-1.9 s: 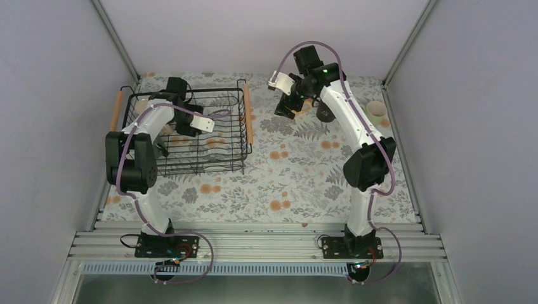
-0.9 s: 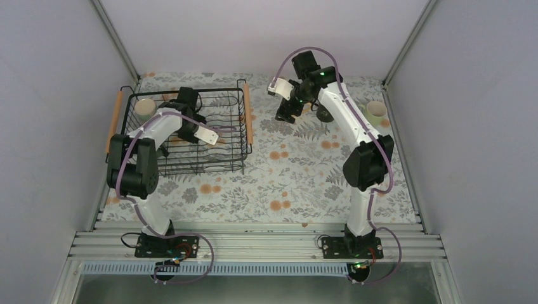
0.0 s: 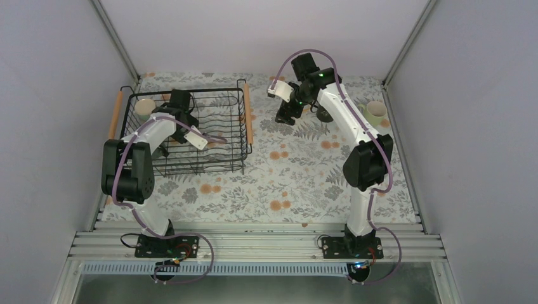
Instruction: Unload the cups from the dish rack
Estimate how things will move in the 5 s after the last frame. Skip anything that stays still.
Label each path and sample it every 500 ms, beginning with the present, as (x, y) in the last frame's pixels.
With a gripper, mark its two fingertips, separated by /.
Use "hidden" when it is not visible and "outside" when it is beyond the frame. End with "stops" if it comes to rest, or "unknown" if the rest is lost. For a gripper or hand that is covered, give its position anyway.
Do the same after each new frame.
dark green mug: hidden hidden hidden (200, 67) (229, 73) (247, 71) (259, 72) (263, 74) (274, 76) (323, 91) (364, 130)
robot's left gripper: (191, 128)/(185, 136) (190, 128)/(189, 131) (199, 114)/(198, 117) (211, 61)/(211, 65) (234, 67)/(235, 70) (247, 57)/(248, 61) (255, 58)/(255, 62) (261, 59)/(262, 64) (258, 50)/(262, 76) (204, 38)/(216, 70) (142, 47)/(157, 76)
robot's right gripper: (276, 121)/(284, 100) (276, 121)/(284, 100) (276, 121)/(284, 100) (271, 116)/(278, 94) (263, 98)/(269, 70) (260, 99)/(264, 72) (262, 98)/(265, 72) (264, 88)/(265, 80) (272, 86)/(272, 85) (326, 103)/(327, 102) (361, 139)/(362, 138)

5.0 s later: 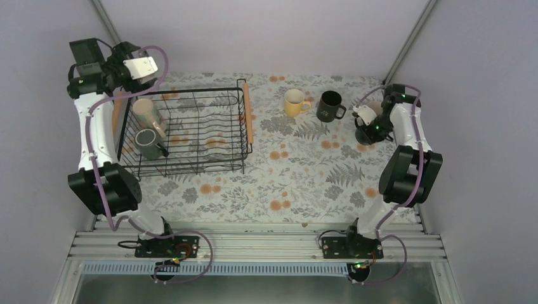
dark green mug: (367, 133) (370, 144) (372, 150) stops
robot's left gripper: (140, 49)/(156, 78) (132, 69)/(145, 98) (141, 84)/(148, 111) (154, 99)/(152, 121) (160, 105)/(155, 124) (163, 110)/(158, 127) (159, 111)/(154, 126) (158, 114)/(153, 128) (171, 121)/(166, 130) (171, 124)/(169, 128) (178, 121)/(176, 125)
robot's right gripper: (362, 140)/(363, 139) (367, 154)/(368, 153) (365, 157)/(370, 154) (361, 156)/(371, 150) (362, 147)/(372, 139) (359, 143)/(369, 135) (357, 141)/(368, 133) (356, 140)/(367, 132) stops

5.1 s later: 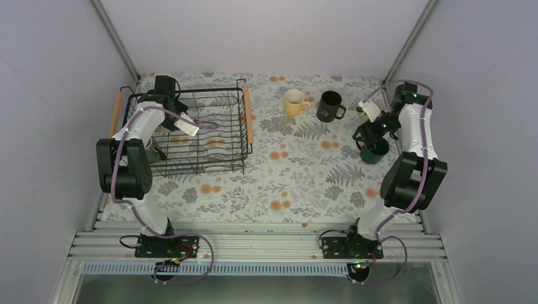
tall cream patterned mug: hidden (177, 107) (189, 123) (207, 98) (235, 96) (245, 92) (255, 92) (287, 96) (320, 115) (333, 138) (332, 140)
robot's left gripper: (181, 117)/(179, 120) (187, 84)/(186, 86) (200, 98)/(200, 100) (209, 69)/(210, 72) (235, 64)/(236, 66) (244, 62)/(245, 64) (246, 59)/(249, 70) (222, 39)/(234, 72) (163, 46)/(175, 79) (149, 81)/(157, 111) (156, 106)/(156, 135)
robot's right gripper: (353, 138)/(364, 129) (340, 128)/(350, 118) (309, 125)/(316, 114) (272, 124)/(278, 106) (255, 100)/(264, 81) (255, 92)/(262, 81) (262, 85)/(263, 83) (289, 89)/(290, 88) (337, 111)/(338, 110) (341, 135)/(341, 134) (340, 135)/(345, 129)

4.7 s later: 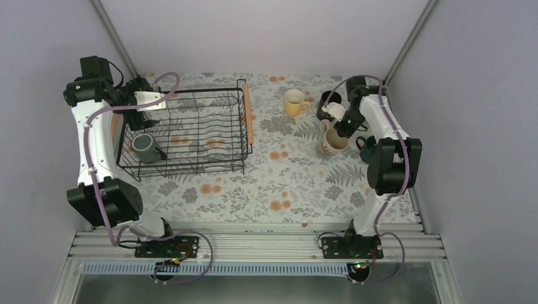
grey-green mug: (148, 149) (148, 149) (148, 149) (148, 149) (149, 149) (156, 143) (181, 121) (215, 92) (250, 84) (264, 82) (268, 86)
robot's left gripper: (153, 91)/(158, 121) (159, 118)/(155, 146) (165, 131)/(159, 147) (164, 136)/(157, 151) (167, 149)/(161, 158) (166, 154)/(165, 156) (195, 116)/(194, 119) (227, 88)/(227, 91) (259, 75)/(259, 79) (274, 74)/(274, 78) (272, 73)/(271, 86)
robot's right gripper: (341, 135)/(342, 134) (340, 130)/(348, 121) (338, 116)/(348, 103) (335, 117)/(345, 104) (331, 116)/(342, 102) (327, 116)/(338, 102) (302, 107)/(316, 89) (278, 105)/(283, 84) (271, 98)/(274, 77) (265, 94)/(265, 85) (266, 96)/(266, 94)

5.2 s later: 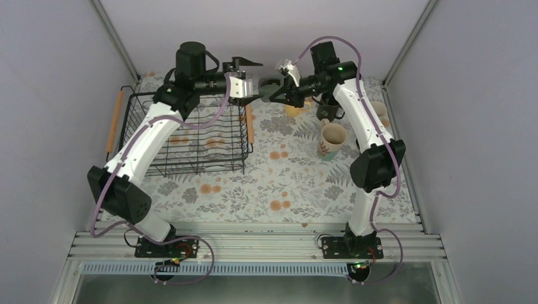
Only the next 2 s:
grey-green mug: (270, 89) (287, 114) (294, 137) (288, 147) (288, 146)
robot's left gripper: (261, 65)/(262, 95) (212, 62)/(217, 94) (169, 72)/(178, 100) (133, 65)/(157, 87) (127, 59)/(159, 76)
robot's right gripper: (270, 99)/(271, 98) (289, 128)/(290, 127) (293, 146)/(294, 145) (287, 157)/(289, 153) (285, 148)/(294, 131)

